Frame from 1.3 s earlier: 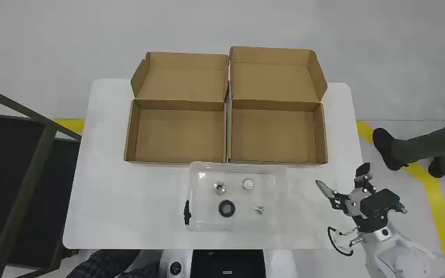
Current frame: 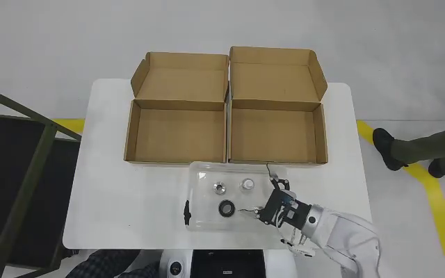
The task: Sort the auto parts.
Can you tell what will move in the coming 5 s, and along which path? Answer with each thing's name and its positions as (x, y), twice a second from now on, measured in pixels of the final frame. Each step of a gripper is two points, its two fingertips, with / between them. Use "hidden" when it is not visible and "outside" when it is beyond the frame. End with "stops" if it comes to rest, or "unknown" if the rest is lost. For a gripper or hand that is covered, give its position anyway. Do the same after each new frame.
white plastic spray bottle: (248, 184) (248, 184) (248, 184) (247, 185) (243, 186) (238, 178) (248, 160) (270, 143) (272, 138) (264, 137) (255, 133)
robot's right gripper: (239, 213)/(263, 166) (234, 213)/(253, 168) (234, 207)/(248, 174) (238, 192)/(245, 178) (235, 193)/(240, 179) (230, 185)/(235, 170) (241, 165)/(247, 149) (267, 147)/(274, 131) (273, 144)/(280, 127) (253, 142)/(262, 128) (248, 135)/(257, 125)

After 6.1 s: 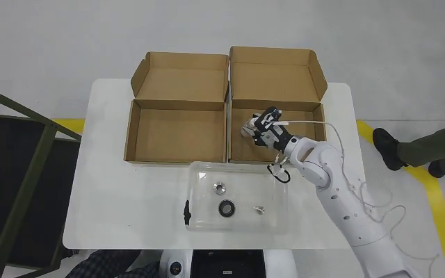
small yellowish bottle with silver cap: (259, 210) (259, 210) (259, 210) (259, 210) hidden hidden hidden hidden hidden (244, 183) (251, 158)
robot's right gripper: (243, 128)/(251, 119) (238, 135)/(256, 115) (239, 154)/(266, 114) (245, 194)/(264, 145) (256, 219)/(266, 171) (258, 227)/(263, 182) (259, 225)/(260, 190) (257, 213)/(257, 203) (251, 210)/(251, 204) (240, 188)/(241, 181) (241, 160)/(244, 152)

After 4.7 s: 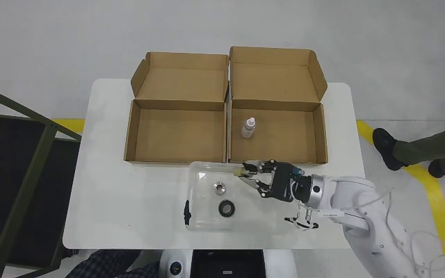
small yellowish bottle with silver cap: (243, 172) (257, 149) (262, 143) (264, 142) (259, 140) (262, 136) hidden hidden hidden hidden hidden
robot's right gripper: (239, 175)/(241, 168) (250, 152)/(253, 144) (263, 145)/(267, 137) (259, 145)/(263, 138) (254, 144)/(258, 137) (259, 138)/(262, 132) (261, 135)/(264, 131) (263, 138)/(266, 133) (260, 140)/(265, 132) (256, 143)/(270, 122) (255, 153)/(272, 122)

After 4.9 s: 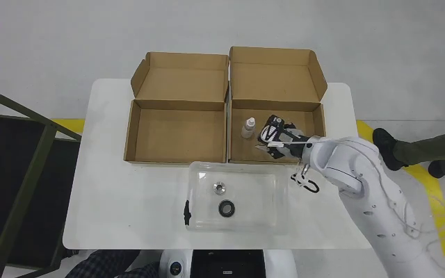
silver metal bushing: (220, 188) (220, 188) (220, 188) hidden hidden hidden hidden (211, 186) (209, 181) (217, 166) (234, 150)
robot's right gripper: (256, 149)/(272, 120) (241, 182)/(253, 143) (220, 201)/(226, 163) (217, 198)/(221, 167) (218, 197)/(220, 171) (218, 198)/(219, 174) (216, 195)/(217, 179) (212, 194)/(212, 183) (204, 188)/(206, 175) (209, 173)/(212, 158) (233, 153)/(236, 138)

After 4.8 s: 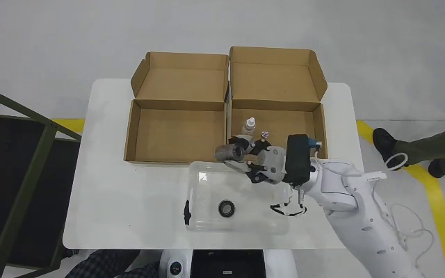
silver metal bushing: (229, 153) (240, 144) (244, 140) (219, 146) (208, 141) (198, 139) hidden hidden hidden hidden hidden
robot's right gripper: (225, 160)/(228, 144) (242, 146)/(246, 131) (243, 144)/(247, 130) (211, 155)/(216, 141) (201, 143)/(208, 132) (191, 142)/(196, 132) (185, 147)/(190, 137) (184, 149)/(189, 138) (182, 153)/(190, 136) (173, 160)/(181, 136) (192, 195)/(198, 160)

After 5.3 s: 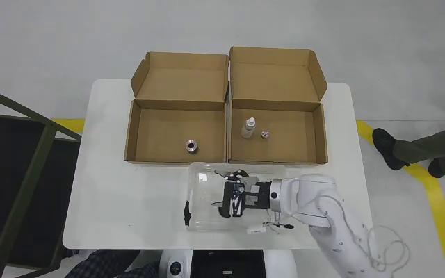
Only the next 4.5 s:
black cylindrical bearing: (227, 208) (227, 208) (227, 208) (222, 209) (218, 210) (220, 200) (227, 184) (233, 168) (238, 161) (234, 157)
robot's right gripper: (214, 207)/(217, 170) (228, 218)/(229, 183) (227, 231)/(224, 194) (222, 224)/(220, 195) (218, 221)/(216, 201) (210, 219)/(209, 197) (208, 207)/(209, 183) (225, 180)/(229, 156) (234, 172)/(238, 149) (231, 169)/(236, 147)

